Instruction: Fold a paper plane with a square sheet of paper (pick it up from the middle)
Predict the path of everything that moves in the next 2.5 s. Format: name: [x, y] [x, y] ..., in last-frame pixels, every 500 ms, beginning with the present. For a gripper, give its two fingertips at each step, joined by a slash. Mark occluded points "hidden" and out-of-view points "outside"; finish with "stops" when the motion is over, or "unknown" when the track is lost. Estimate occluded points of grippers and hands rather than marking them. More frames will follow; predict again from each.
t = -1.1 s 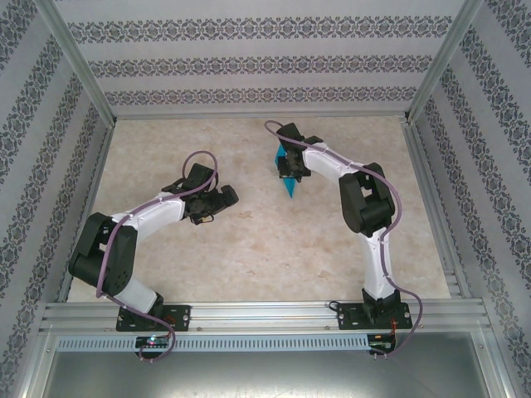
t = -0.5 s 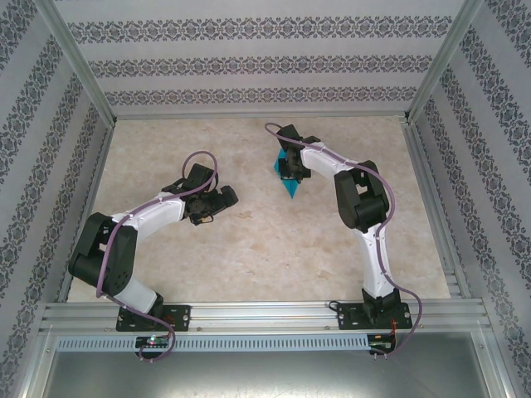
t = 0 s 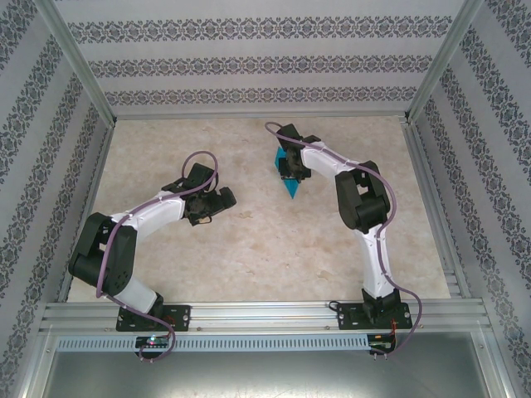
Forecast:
robot's left gripper: [205, 215]/[230, 203] [185, 182]/[214, 172] [129, 200]/[159, 189] [142, 200]/[171, 196] [157, 193]/[185, 192] [158, 187]/[186, 188]
robot's right gripper: [289, 176]/[295, 176] [290, 147]/[314, 149] [362, 169]/[392, 178] [356, 184]/[386, 189] [347, 179]/[375, 182] [344, 179]/[372, 179]

